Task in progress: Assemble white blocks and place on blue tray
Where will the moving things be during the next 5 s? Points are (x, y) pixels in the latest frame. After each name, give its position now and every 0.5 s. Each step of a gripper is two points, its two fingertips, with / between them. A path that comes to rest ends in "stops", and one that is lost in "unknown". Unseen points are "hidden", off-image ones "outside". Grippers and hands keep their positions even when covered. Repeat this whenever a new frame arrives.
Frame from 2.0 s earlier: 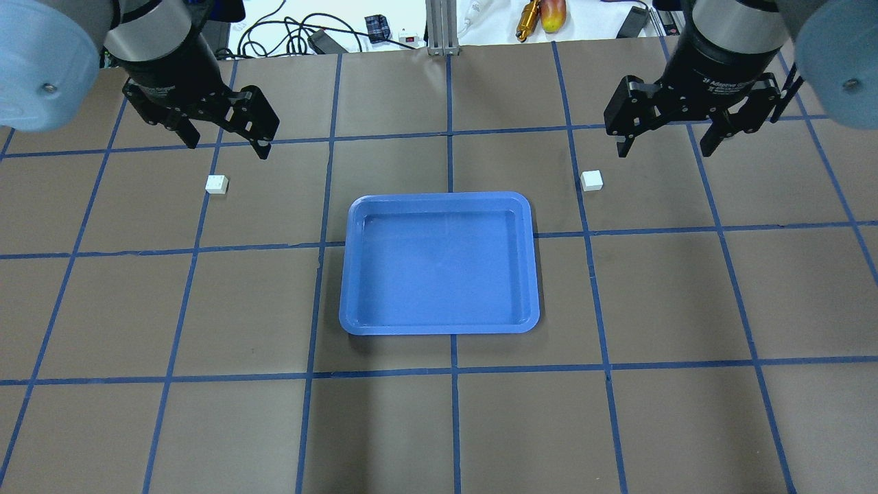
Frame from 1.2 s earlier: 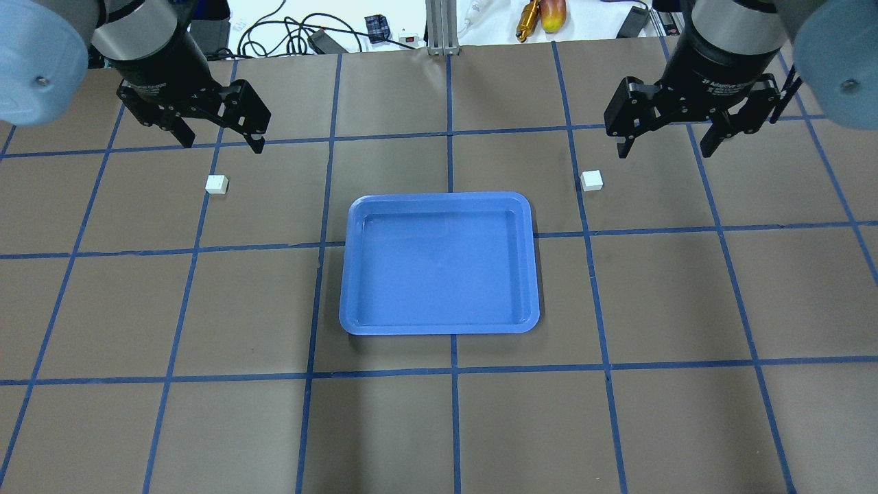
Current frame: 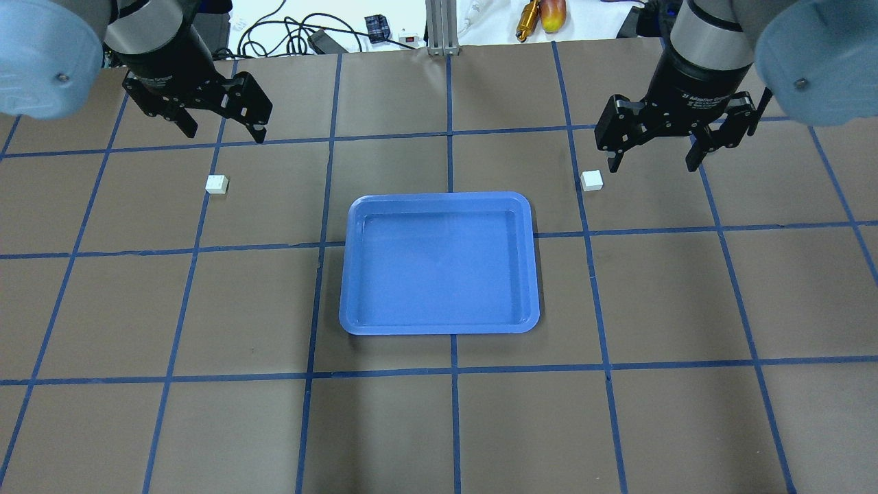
white block: (217, 184) (217, 184) (217, 184) (217, 184) (217, 184) (217, 184) (217, 184) (216, 183) (219, 178) (260, 177) (347, 203)
robot's left gripper: (200, 132)/(262, 136) (202, 104)/(256, 105) (206, 117)/(251, 116) (206, 132)/(248, 134) (191, 161)/(233, 165) (189, 173)/(228, 176) (200, 177)/(235, 179) (211, 179)/(226, 179) (210, 174)/(225, 174) (245, 156)/(261, 157) (341, 184)/(358, 184)
robot's right gripper: (614, 168)/(686, 167) (615, 161)/(677, 155) (658, 147)/(694, 119) (653, 163)/(661, 126) (644, 165)/(648, 129) (639, 175)/(638, 138) (628, 184)/(623, 146) (616, 190)/(608, 152) (605, 196)/(595, 159) (602, 197)/(592, 162) (598, 196)/(591, 170)

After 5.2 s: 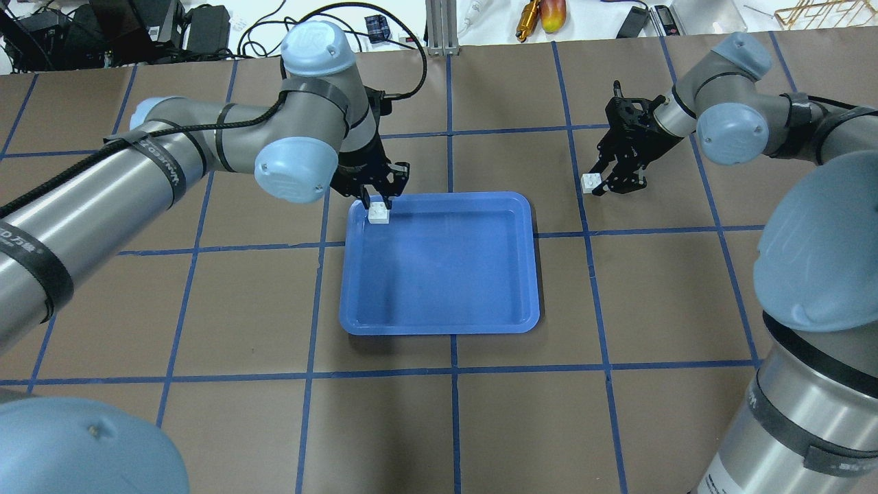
white block: (379, 213) (399, 230) (419, 247) (431, 259) stops
white block: (591, 182) (586, 178) (582, 173) (570, 173) (547, 185) (520, 203) (494, 221) (479, 237) (465, 252) stops
robot's left gripper: (369, 204)/(387, 204) (403, 231)/(421, 230) (420, 243)/(437, 241) (422, 252)/(440, 250) (404, 240)/(445, 236) (352, 212)/(391, 206) (370, 224)/(375, 223) (382, 234)/(382, 234) (392, 232)/(393, 232) (398, 233)/(398, 233) (400, 240)/(400, 240)
robot's right gripper: (596, 193)/(592, 175) (597, 190)/(593, 175) (598, 182)/(595, 167) (572, 182)/(569, 167) (554, 195)/(551, 180) (520, 214)/(519, 197) (487, 240)/(487, 222) (477, 253)/(476, 235) (468, 262)/(466, 244) (461, 265)/(459, 247) (461, 264)/(458, 246)

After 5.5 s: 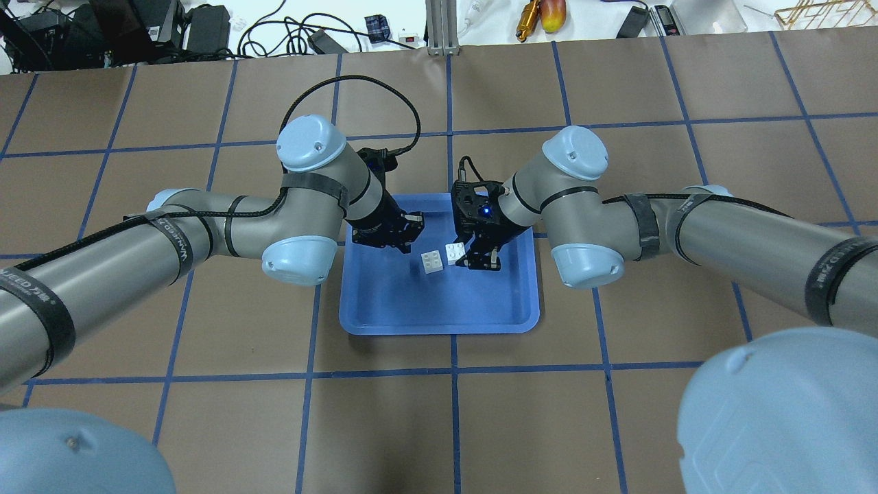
robot's left gripper: (408, 250)/(408, 249) (410, 252)/(411, 252) (411, 257)/(411, 257) (413, 259)/(413, 259) (414, 257)/(414, 257) (414, 257)/(414, 257) (415, 258)/(415, 258) (419, 260)/(419, 260) (416, 247)/(416, 247) (376, 208)/(376, 208) (295, 151)/(295, 151)
robot's right gripper: (460, 263)/(458, 246) (458, 265)/(456, 247) (456, 269)/(454, 251) (450, 276)/(448, 259) (451, 280)/(448, 249) (457, 269)/(460, 226) (472, 256)/(489, 217) (515, 220)/(548, 194) (563, 166)/(612, 159) (648, 147)/(712, 149) (677, 139)/(753, 154)

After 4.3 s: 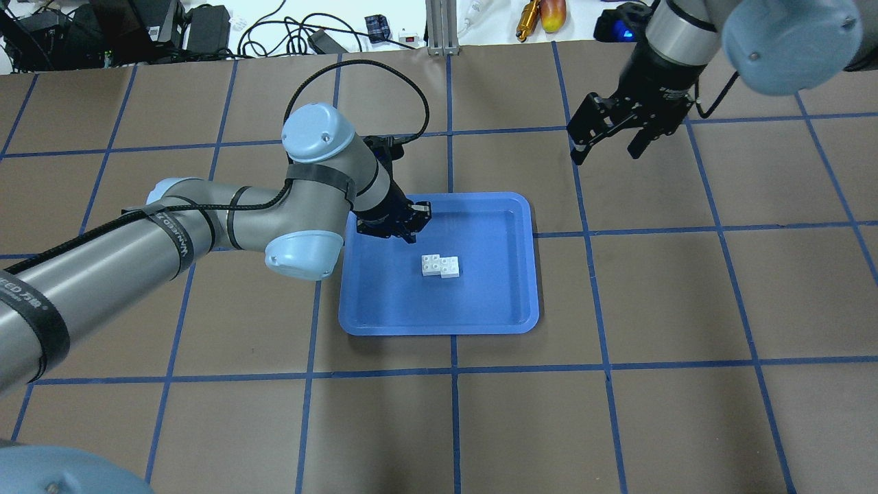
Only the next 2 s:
robot's left gripper: (397, 224)/(397, 224) (330, 173)/(330, 173) (228, 118)/(232, 118) (217, 103)/(251, 106) (210, 113)/(272, 118)
robot's right gripper: (616, 151)/(674, 150) (679, 140)/(752, 151) (655, 146)/(732, 159) (652, 154)/(733, 163) (646, 154)/(726, 158)

